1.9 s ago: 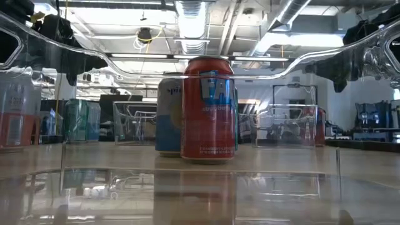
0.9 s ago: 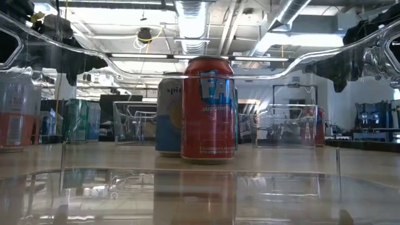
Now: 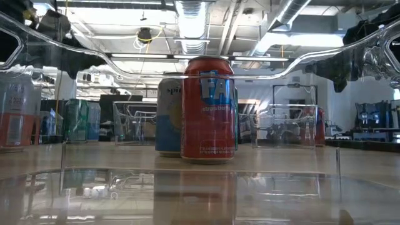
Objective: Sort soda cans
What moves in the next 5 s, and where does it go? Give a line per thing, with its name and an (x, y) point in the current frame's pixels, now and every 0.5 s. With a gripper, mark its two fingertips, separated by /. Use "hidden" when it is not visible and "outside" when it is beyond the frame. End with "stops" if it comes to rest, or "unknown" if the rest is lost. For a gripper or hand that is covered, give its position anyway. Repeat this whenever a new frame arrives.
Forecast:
robot's left gripper: (109, 63)/(109, 63) (104, 46)/(105, 40) (106, 32)/(112, 27) (106, 46)/(114, 44) (122, 54)/(126, 54) (97, 75)/(106, 74) (88, 72)/(101, 73) (74, 80)/(90, 86) (71, 93)/(88, 96) (71, 96)/(90, 99) (69, 102)/(89, 106)
robot's right gripper: (308, 69)/(308, 71) (308, 68)/(307, 69) (308, 64)/(307, 66) (312, 47)/(312, 49) (307, 50)/(306, 56) (312, 28)/(309, 42) (305, 33)/(307, 51) (289, 37)/(295, 54) (283, 41)/(289, 59) (282, 41)/(288, 59) (283, 38)/(287, 57)

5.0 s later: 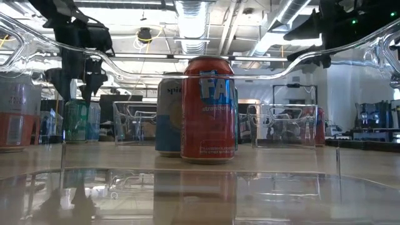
green soda can: (76, 121) (76, 121) (88, 106) (121, 87) (153, 91) (154, 114) (149, 124) stops
robot's left gripper: (69, 102)/(89, 106) (68, 109)/(85, 113) (75, 98)/(91, 98) (113, 64)/(126, 60) (147, 82)/(158, 82) (147, 104)/(158, 106) (142, 113)/(153, 116) (140, 106)/(153, 111) (171, 80)/(180, 76) (191, 88)/(194, 85) (194, 100)/(197, 98)
robot's right gripper: (283, 38)/(287, 57) (284, 43)/(288, 62) (284, 44)/(289, 63) (284, 43)/(289, 63) (285, 49)/(291, 69) (287, 54)/(293, 74) (287, 54)/(293, 74) (286, 54)/(293, 74) (286, 53)/(292, 73) (286, 48)/(291, 69) (286, 50)/(292, 70)

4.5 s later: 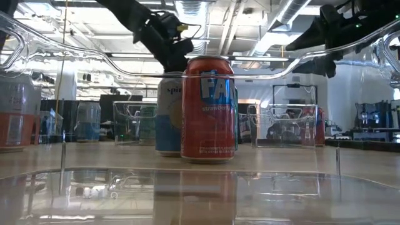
clear plastic bin: (146, 123) (146, 123) (146, 123) (146, 123) (146, 123) (146, 123) (150, 123) (154, 123) stops
robot's left gripper: (191, 88)/(194, 85) (194, 100)/(197, 98) (195, 108)/(198, 107) (194, 114)/(197, 113) (192, 104)/(197, 104) (187, 77)/(192, 76) (175, 87)/(181, 86) (175, 100)/(180, 100) (174, 99)/(179, 100) (172, 105)/(178, 106) (173, 103)/(181, 104)
robot's right gripper: (286, 48)/(291, 69) (286, 50)/(292, 70) (286, 53)/(292, 73) (284, 56)/(291, 75) stops

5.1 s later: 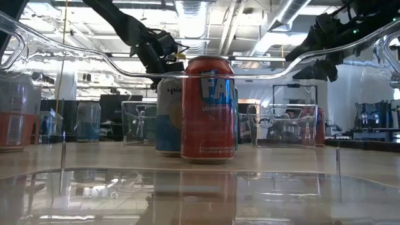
white and blue Spindrift can: (177, 115) (177, 115) (177, 115) (177, 115) (177, 115) (177, 115) (177, 115) (177, 115) (167, 114) stops
robot's left gripper: (173, 103)/(181, 103) (173, 65)/(179, 63) (166, 54)/(169, 45) (176, 67)/(176, 55) (196, 65)/(195, 50) (208, 66)/(208, 50) (203, 72)/(202, 54) (191, 86)/(190, 71) (180, 87)/(176, 71) (186, 70)/(181, 49) (185, 78)/(186, 63)
robot's right gripper: (285, 58)/(292, 77) (284, 47)/(288, 68) (272, 37)/(269, 61) (249, 51)/(248, 73) (244, 56)/(241, 78) (251, 86)/(247, 102) (234, 106)/(234, 116) (222, 103)/(225, 112) (222, 101)/(225, 111) (223, 97)/(224, 107) (220, 98)/(223, 107)

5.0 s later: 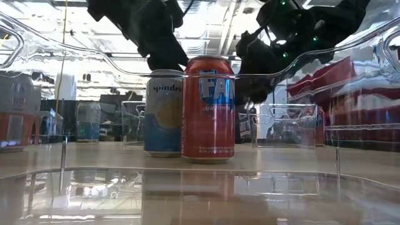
white and blue Spindrift can: (166, 114) (166, 114) (165, 113) (163, 113) (157, 113) (151, 113) stops
robot's left gripper: (185, 78)/(186, 63) (191, 73)/(192, 60) (197, 88)/(202, 76) (199, 107)/(206, 99) (201, 105)/(206, 99) (207, 64)/(212, 56) (188, 42)/(194, 34) (157, 71)/(166, 67) (147, 97)/(158, 95) (142, 107)/(153, 105) (143, 115)/(157, 115)
robot's right gripper: (220, 98)/(223, 107) (208, 80)/(213, 90) (227, 68)/(233, 76) (230, 73)/(237, 80) (231, 73)/(237, 80) (235, 79)/(241, 85) (240, 89)/(246, 94) (239, 88)/(245, 93) (239, 89)/(245, 93) (235, 84)/(242, 89) (236, 86)/(243, 91)

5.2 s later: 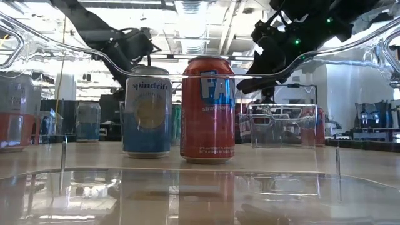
robot's left gripper: (144, 113)/(158, 112) (150, 100)/(162, 100) (130, 53)/(142, 46) (129, 42)/(133, 28) (95, 44)/(81, 15) outside outside outside outside outside outside
robot's right gripper: (238, 88)/(244, 92) (238, 89)/(245, 93) (239, 89)/(245, 93) (236, 86)/(243, 91) (236, 85)/(243, 91) (235, 84)/(243, 91) (234, 82)/(242, 90) (234, 82)/(242, 90) (234, 82)/(241, 89) (232, 80)/(240, 88) (232, 78)/(239, 87)

